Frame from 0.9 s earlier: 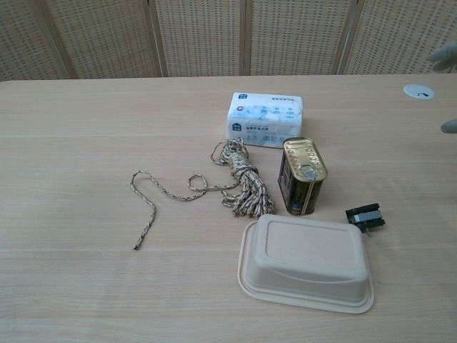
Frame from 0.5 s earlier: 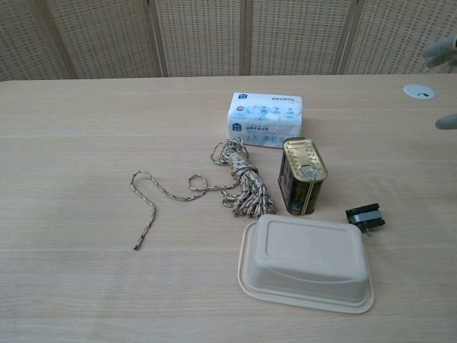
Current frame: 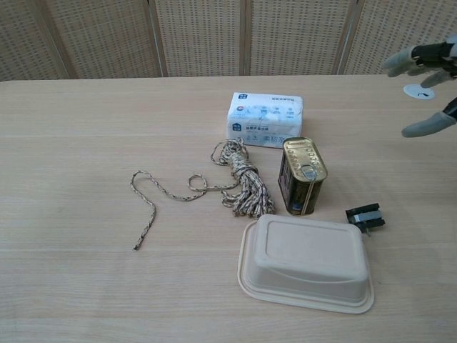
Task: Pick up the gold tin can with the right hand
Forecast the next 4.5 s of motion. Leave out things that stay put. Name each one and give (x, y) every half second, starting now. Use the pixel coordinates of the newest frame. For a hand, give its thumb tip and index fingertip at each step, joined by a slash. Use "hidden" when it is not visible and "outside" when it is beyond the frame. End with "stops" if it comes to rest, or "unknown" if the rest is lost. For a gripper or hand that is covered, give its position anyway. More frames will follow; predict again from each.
gold tin can: (302, 177) (302, 177) (302, 177) (302, 177) (302, 177) (315, 172) (324, 166) (326, 164) (328, 153) (329, 102)
five-fingered robot hand: (403, 133)/(383, 66) (354, 158)/(325, 94) (314, 174)/(290, 113) (292, 179)/(266, 118) (279, 172)/(254, 112) (302, 176)/(277, 116) (328, 172)/(304, 115) (326, 182)/(306, 129) (326, 171)/(314, 125) (326, 121)/(322, 72)

